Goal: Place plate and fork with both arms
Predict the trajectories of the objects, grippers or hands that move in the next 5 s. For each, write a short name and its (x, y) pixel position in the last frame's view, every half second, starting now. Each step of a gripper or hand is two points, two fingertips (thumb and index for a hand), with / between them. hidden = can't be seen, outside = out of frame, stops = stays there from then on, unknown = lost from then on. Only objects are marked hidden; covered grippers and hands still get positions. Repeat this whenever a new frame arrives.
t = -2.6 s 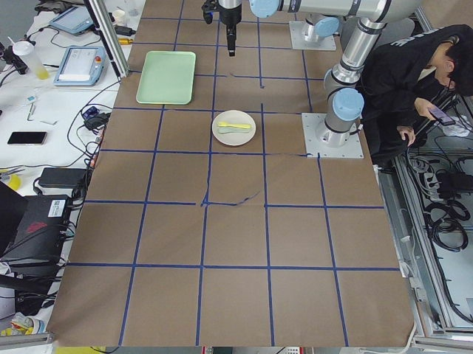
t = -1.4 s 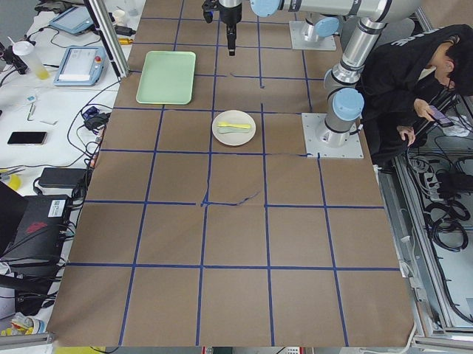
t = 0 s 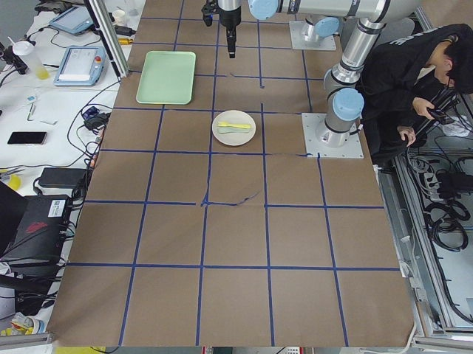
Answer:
white round plate: (234, 128) (234, 128) (234, 128) (234, 128) (234, 128) (224, 118) (207, 101) (191, 86) (183, 82) (174, 77) (169, 74)
yellow plastic fork: (234, 125) (234, 125) (234, 125) (234, 125) (234, 125) (224, 116) (208, 100) (193, 86) hidden hidden hidden
pale green spoon: (234, 131) (234, 131) (234, 131) (234, 131) (234, 131) (224, 121) (207, 105) (193, 90) hidden hidden hidden
robot's left gripper: (233, 58)/(232, 43) (228, 86)/(225, 70) (230, 129)/(227, 114) (236, 148)/(234, 134) (237, 150)/(236, 142) (234, 146)/(233, 144) (216, 126)/(216, 125) (192, 101)/(192, 100) (173, 87)/(173, 87) (169, 89)/(169, 88) (169, 90)/(169, 88)

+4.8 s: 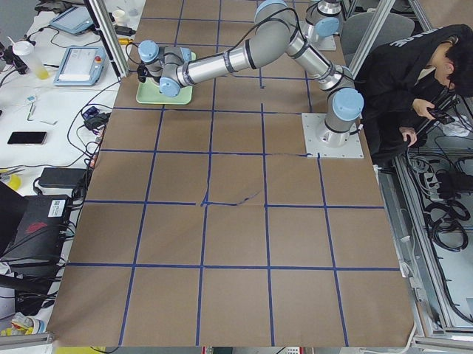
dark smartphone: (441, 116) (441, 116) (441, 116) (440, 116) (439, 116) (439, 117) (438, 118) (438, 118) (437, 118) (434, 117) (432, 110)
robot's left gripper: (168, 90)/(168, 89) (173, 96)/(174, 86) (195, 92)/(197, 78) (218, 71)/(217, 56) (222, 60)/(221, 45) stops
robot's right gripper: outside outside outside outside outside (223, 7)/outside (205, 23)/(205, 12) (185, 48)/(188, 37) (171, 65)/(175, 54) (170, 74)/(174, 64) (175, 75)/(177, 67)

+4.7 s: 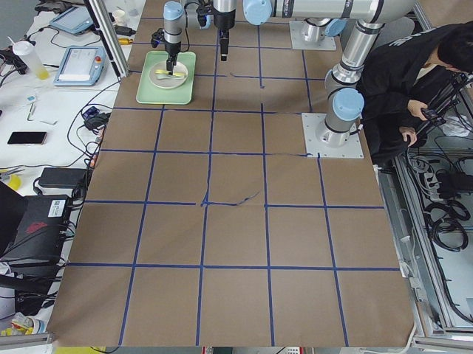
yellow plastic fork: (170, 73) (170, 73) (170, 73) (170, 73) (170, 73) (170, 73) (170, 73) (171, 69) (173, 60) (174, 54) (174, 56)
dark smartphone: (433, 117) (432, 107) (430, 95) (424, 79) stops
human hand on the left: (406, 141)/(409, 146) (407, 140)/(411, 146) (407, 140)/(411, 145) (395, 131)/(400, 139) (394, 128)/(399, 136) (394, 125)/(397, 134) stops
human hand on the right: (427, 108)/(426, 120) (427, 99)/(426, 110) (426, 89)/(426, 99) (419, 73)/(419, 82) stops
robot's right gripper: (172, 75)/(175, 66) (176, 75)/(178, 68) (177, 76)/(179, 70) (176, 75)/(178, 70) (176, 76)/(178, 71) (177, 77)/(178, 72) (177, 76)/(178, 73) (177, 73)/(178, 70) (177, 55)/(178, 52) (181, 56)/(182, 54) (181, 60)/(181, 58)

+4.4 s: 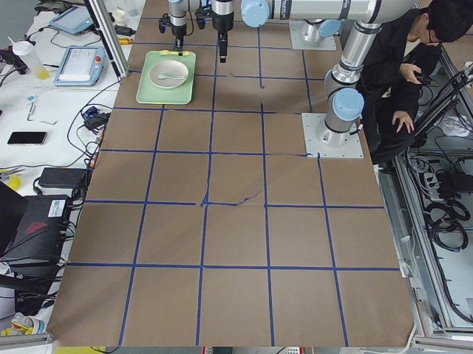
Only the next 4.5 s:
human hand on the left: (393, 124)/(397, 133) (393, 123)/(396, 132) (393, 123)/(396, 131) (394, 120)/(397, 128) (400, 112)/(401, 119) (405, 103)/(406, 110) (409, 97)/(409, 103) outside outside outside
robot's right gripper: (182, 55)/(182, 53) (181, 60)/(181, 57) (182, 60)/(182, 54) (198, 38)/(198, 27) (228, 17)/(229, 6) outside outside stops

